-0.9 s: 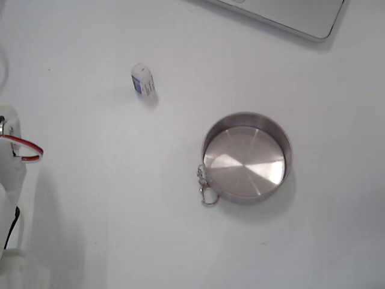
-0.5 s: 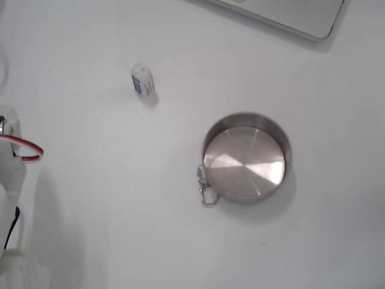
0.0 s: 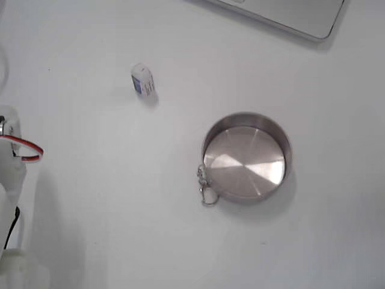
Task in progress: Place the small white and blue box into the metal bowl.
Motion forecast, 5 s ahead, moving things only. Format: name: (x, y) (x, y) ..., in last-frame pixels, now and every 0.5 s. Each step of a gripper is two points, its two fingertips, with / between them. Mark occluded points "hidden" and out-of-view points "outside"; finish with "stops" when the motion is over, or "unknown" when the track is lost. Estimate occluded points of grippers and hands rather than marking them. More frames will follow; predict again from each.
white robot gripper: outside outside outside outside outside outside (94, 55)/(99, 57) (114, 57)/(119, 59) (117, 98)/(156, 110) (116, 91)/(159, 106) (123, 75)/(164, 90)

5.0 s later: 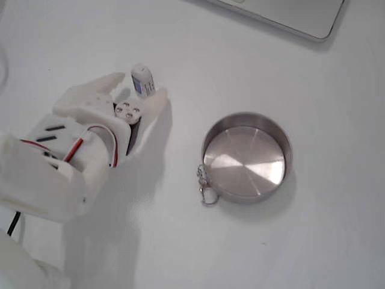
small white and blue box: (143, 80) (143, 80) (144, 81) (145, 82) (146, 82) (145, 79) (165, 68) (223, 87) (253, 133) (238, 140) (232, 143)
white robot gripper: (123, 75)/(164, 90) (125, 63)/(167, 78) (131, 64)/(169, 79) (137, 66)/(171, 81) (143, 67)/(174, 83) (142, 65)/(162, 74) (161, 53)/(182, 63) (221, 71)/(242, 84) (257, 114)/(279, 131) (231, 100)/(240, 107) (145, 50)/(150, 52)

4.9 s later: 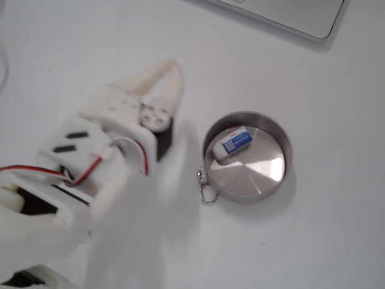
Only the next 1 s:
white robot gripper: (170, 61)/(175, 63) (44, 7)/(49, 8) outside

